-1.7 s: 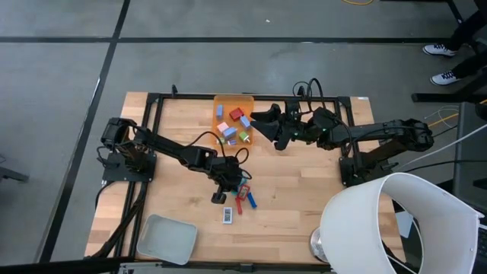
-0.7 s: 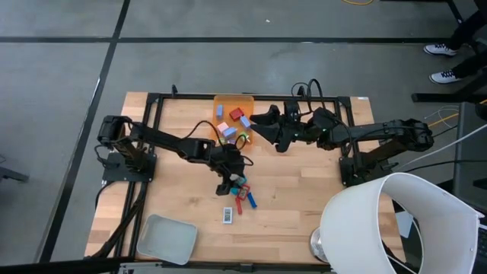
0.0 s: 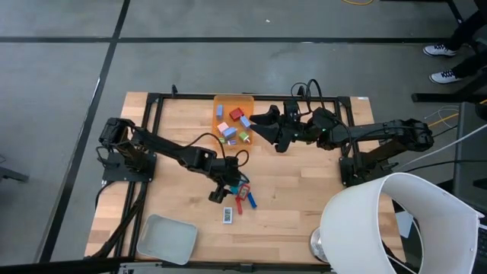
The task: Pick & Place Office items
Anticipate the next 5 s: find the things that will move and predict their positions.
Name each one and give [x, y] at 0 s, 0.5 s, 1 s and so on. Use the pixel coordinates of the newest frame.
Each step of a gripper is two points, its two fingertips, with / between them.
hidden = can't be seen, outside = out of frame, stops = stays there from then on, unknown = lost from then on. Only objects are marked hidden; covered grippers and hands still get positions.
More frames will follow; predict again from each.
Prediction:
teal domino: [234, 190] [234, 184] [234, 179] [234, 174] [184, 212] [177, 229] [173, 239] stops
robot's left gripper: [238, 182]/[233, 194] [238, 185]/[234, 196] [236, 190]/[235, 192] [236, 172]/[235, 175] [187, 212]/[186, 214] [172, 231]/[171, 234] [179, 221]/[177, 233] [210, 172]/[215, 181] [224, 171]/[230, 181] [232, 175]/[238, 184] [232, 178]/[238, 187]

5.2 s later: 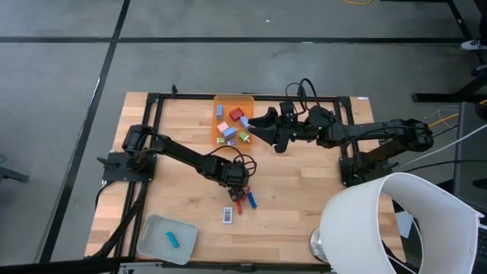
teal domino: [173, 239] [173, 239] [173, 239] [173, 239] [173, 239] [173, 239] [169, 238] [157, 232] [169, 225] [180, 218] [188, 212]
teal domino: hidden hidden hidden [229, 179] [210, 193] [180, 214] [162, 225] [162, 223] [167, 221] [172, 218] [178, 215]
grey plastic tray: [167, 239] [167, 239] [167, 239] [167, 239] [167, 239] [167, 239] [166, 238] [163, 233] [171, 225] [180, 217] [185, 212]
robot's left gripper: [231, 178]/[236, 188] [231, 179]/[234, 185] [234, 183]/[234, 185] [232, 186]/[233, 188] [214, 186]/[214, 188] [176, 219]/[176, 221] [157, 227]/[157, 229] [158, 227]/[158, 230] [170, 221]/[171, 227] [191, 206]/[191, 213] [215, 176]/[216, 185]
robot's right gripper: [249, 129]/[247, 121] [249, 127]/[247, 119] [249, 127]/[247, 119] [250, 123]/[248, 116] [251, 121]/[249, 113] [251, 121]/[249, 114] [250, 121]/[249, 113] [250, 122]/[248, 114] [251, 120]/[249, 113] [257, 116]/[253, 108] [258, 119]/[252, 111]

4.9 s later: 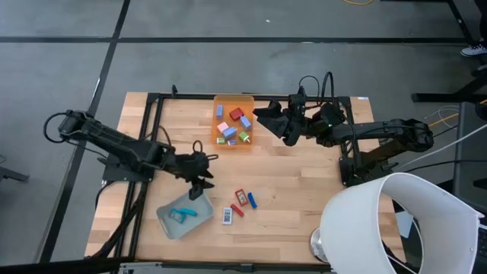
red domino: [237, 210] [237, 210] [237, 210] [237, 210] [237, 210] [237, 210] [239, 208] [245, 205] [236, 210] [224, 212] [214, 210]
robot's left gripper: [213, 179]/[214, 187] [231, 169]/[231, 178] [244, 187]/[239, 197] [246, 207]/[242, 216] [241, 207]/[238, 216] [240, 208]/[236, 217] [240, 207]/[239, 209] [243, 206]/[243, 209] [234, 205]/[234, 207] [224, 210]/[224, 213] [207, 208]/[207, 210]
robot's right gripper: [257, 118]/[252, 110] [258, 121]/[252, 112] [255, 126]/[250, 118] [257, 134]/[250, 125] [257, 132]/[250, 123] [257, 130]/[250, 122] [257, 130]/[250, 122] [257, 130]/[250, 122] [261, 128]/[253, 118] [272, 138]/[263, 127] [288, 142]/[278, 133]

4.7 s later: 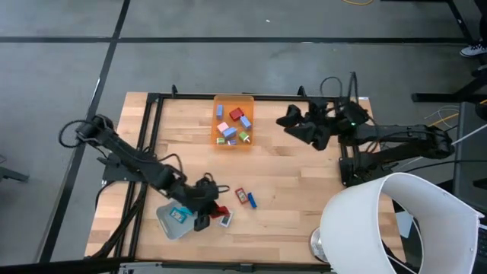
red domino: [219, 212] [210, 209] [201, 207] stops
robot's left gripper: [220, 210]/[220, 212] [201, 208]/[201, 211] [201, 206]/[202, 208] [200, 201]/[200, 204] [204, 202]/[209, 210] [223, 189]/[229, 195] [235, 175]/[235, 187] [247, 183]/[241, 193] [247, 185]/[237, 196] [247, 188]/[236, 198] [244, 192]/[238, 201]
robot's right gripper: [283, 130]/[274, 122] [291, 152]/[279, 141] [304, 175]/[290, 161] [324, 166]/[312, 152] [324, 166]/[313, 152] [324, 166]/[313, 151] [324, 167]/[312, 154] [326, 170]/[312, 158] stops

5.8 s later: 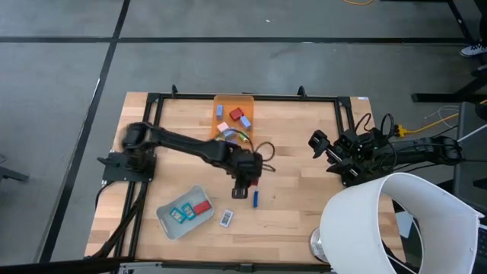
red domino: [250, 180] [238, 168] [202, 186] [183, 207] [182, 223] [182, 229] stops
robot's left gripper: [250, 178]/[249, 185] [241, 164]/[243, 172] [198, 183]/[201, 189] [183, 209]/[186, 214] [177, 221]/[182, 230] [208, 199]/[214, 205] [226, 184]/[235, 189] [242, 188]/[251, 194] [250, 189]/[259, 194] [250, 193]/[259, 198] [249, 196]/[255, 201]
robot's right gripper: [327, 169]/[313, 157] [327, 169]/[313, 157] [326, 168]/[313, 156] [326, 168]/[313, 155] [326, 168]/[313, 155] [325, 166]/[312, 153] [324, 166]/[311, 153] [323, 166]/[311, 153] [322, 167]/[309, 156] [321, 167]/[308, 156] [319, 163]/[307, 151]

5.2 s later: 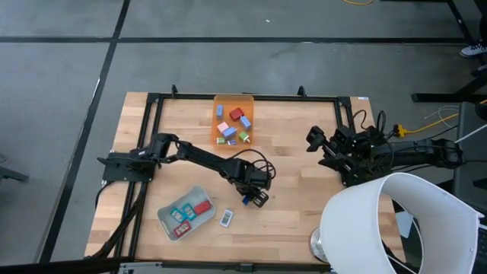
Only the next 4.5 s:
teal domino: [189, 212] [189, 212] [189, 212] [189, 212] hidden hidden [193, 210] [191, 212] [186, 215] [180, 220]
teal domino: [178, 215] [178, 215] [178, 215] [178, 215] hidden hidden [183, 210] [180, 213] [176, 218] [168, 223]
red domino: [202, 207] [202, 207] [202, 207] [202, 207] [202, 207] [206, 206] [208, 206] [206, 208] [201, 210] [194, 214]
red domino: [182, 229] [182, 229] [182, 229] [182, 229] hidden [184, 226] [186, 224] [185, 226] [182, 231] [174, 236]
blue domino: [248, 197] [255, 199] hidden [215, 192] [198, 212] hidden [201, 199] [198, 200] [193, 202] [186, 207]
grey plastic tray: [186, 213] [186, 213] [186, 213] [186, 213] [186, 213] [189, 211] [193, 209] [190, 212] [185, 216] [177, 221]
robot's left gripper: [251, 197]/[253, 199] [261, 191]/[262, 192] [259, 167]/[261, 169] [214, 193]/[215, 195] [195, 210]/[197, 211] [198, 191]/[205, 197] [224, 179]/[233, 187] [228, 182]/[235, 190] [222, 200]/[227, 208] [207, 205]/[211, 212]

